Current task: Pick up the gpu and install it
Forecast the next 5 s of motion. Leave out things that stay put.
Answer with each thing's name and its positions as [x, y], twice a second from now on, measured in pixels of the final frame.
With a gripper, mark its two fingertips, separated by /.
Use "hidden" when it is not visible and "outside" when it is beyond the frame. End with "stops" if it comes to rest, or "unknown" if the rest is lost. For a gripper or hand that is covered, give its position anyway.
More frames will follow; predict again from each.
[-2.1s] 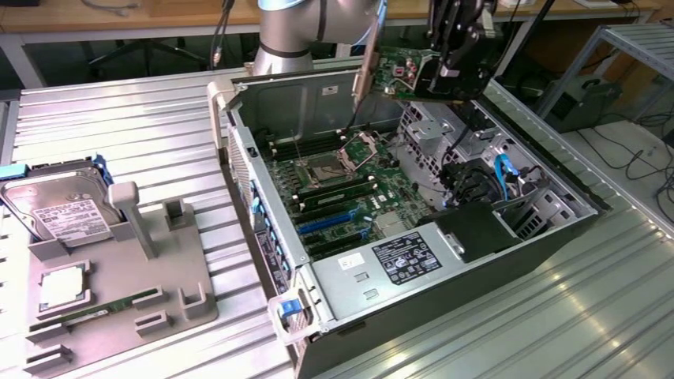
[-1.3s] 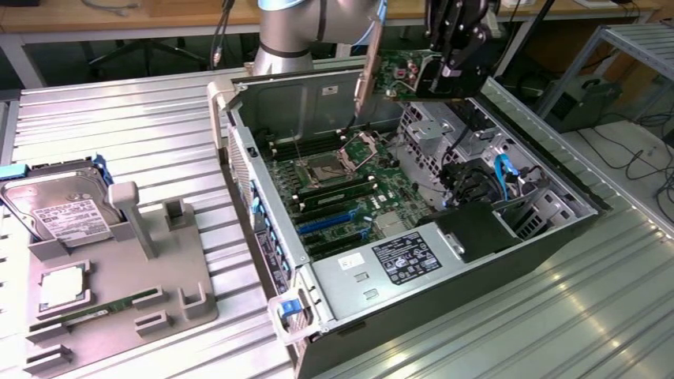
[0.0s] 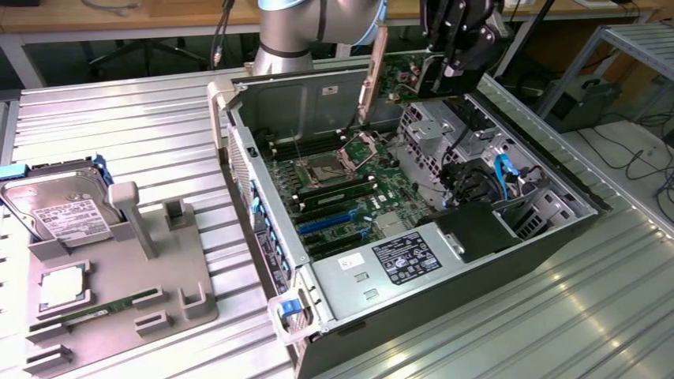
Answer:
green graphics card: [424, 77] [424, 77] [424, 78] [423, 79] [421, 84] [419, 88] [416, 92] [414, 95] [411, 97] [408, 100] [405, 104]
gripper: [432, 81]/[440, 90] [432, 81]/[441, 89] [431, 81]/[441, 89] [431, 81]/[441, 89] [429, 87]/[438, 95] [426, 92]/[436, 100] [424, 97]/[434, 105] [422, 99]/[431, 107] [420, 100]/[429, 108] [416, 102]/[425, 110] [413, 106]/[422, 114]

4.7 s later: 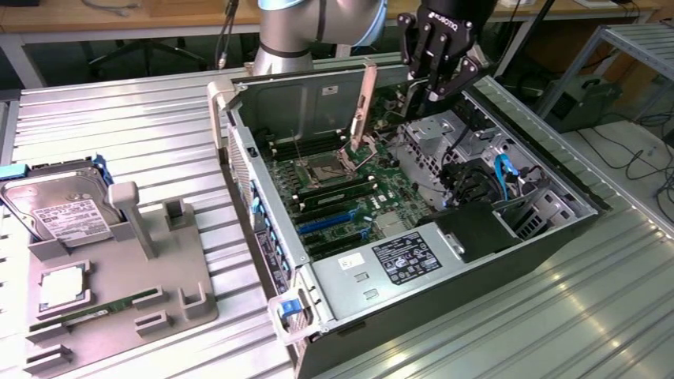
green graphics card: [406, 101] [404, 106] [403, 110] [401, 114] [401, 115] [400, 117] [399, 118] [398, 120] [398, 123] [397, 125] [394, 129]
gripper: [415, 104]/[424, 112] [413, 108]/[422, 116] [410, 114]/[419, 122] [409, 117]/[417, 125] [408, 119]/[417, 127] [408, 120]/[416, 129] [407, 122]/[416, 130] [406, 123]/[415, 132] [406, 125]/[414, 133] [405, 127]/[413, 135] [403, 132]/[411, 140]

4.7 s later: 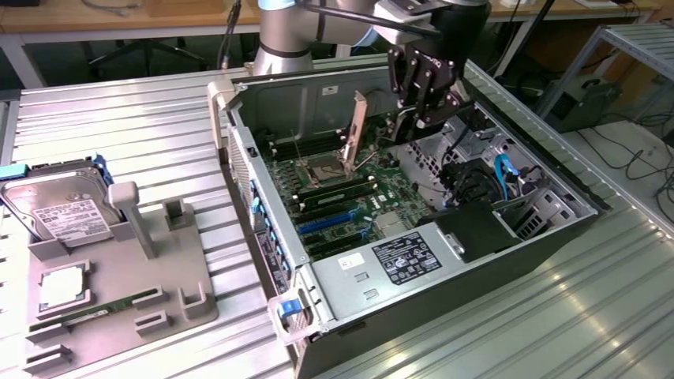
green graphics card: [396, 126] [393, 130] [389, 134] [386, 138] [383, 142] [379, 147] [374, 151] [370, 156] [365, 160] [360, 165] [354, 169]
gripper: [404, 129]/[412, 137] [402, 134]/[410, 142] [401, 136]/[408, 145] [400, 140]/[407, 149] [396, 145]/[402, 153] [387, 151]/[393, 159] [384, 156]/[391, 164] [380, 159]/[386, 167] [373, 163]/[380, 172] [367, 167]/[373, 176] [359, 172]/[364, 180]

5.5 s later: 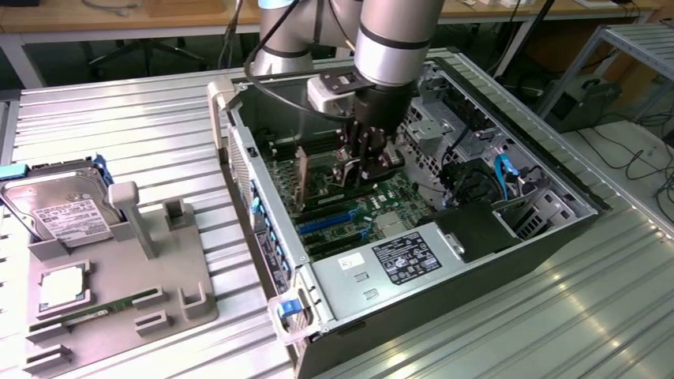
green graphics card: [348, 174] [345, 175] [342, 176] [342, 178] [340, 181] [337, 185] [335, 187] [333, 188] [330, 191] [329, 195] [327, 198]
gripper: [355, 175]/[361, 184] [351, 176]/[357, 185] [350, 177]/[356, 186] [351, 179]/[357, 188] [347, 182]/[353, 191] [346, 185]/[352, 194] [343, 189]/[348, 197] [343, 191]/[348, 200] [339, 194]/[345, 203] [340, 197]/[345, 207] [337, 199]/[343, 209]

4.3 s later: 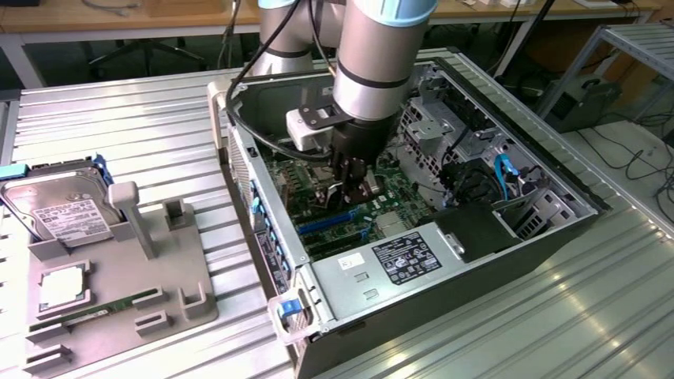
green graphics card: [330, 194] [328, 197] [327, 199] [326, 201] [325, 202] [325, 204] [324, 205] stops
gripper: [340, 196]/[345, 205] [338, 199]/[343, 208] [336, 201]/[341, 210] [335, 202]/[340, 211] [334, 204]/[339, 213] [333, 205]/[338, 214] [332, 206]/[337, 216] stops

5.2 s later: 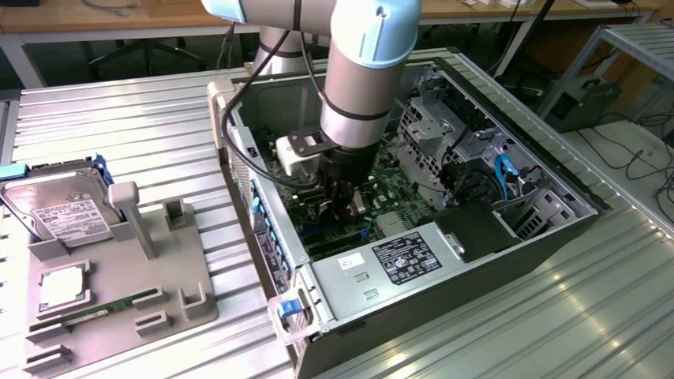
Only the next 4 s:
gripper: [330, 213]/[335, 222] [330, 215]/[335, 224] [329, 215]/[334, 224] [329, 215]/[333, 224] [328, 213]/[335, 226] [330, 208]/[337, 221] [332, 199]/[339, 212] [335, 189]/[343, 202] [338, 194]/[340, 198]

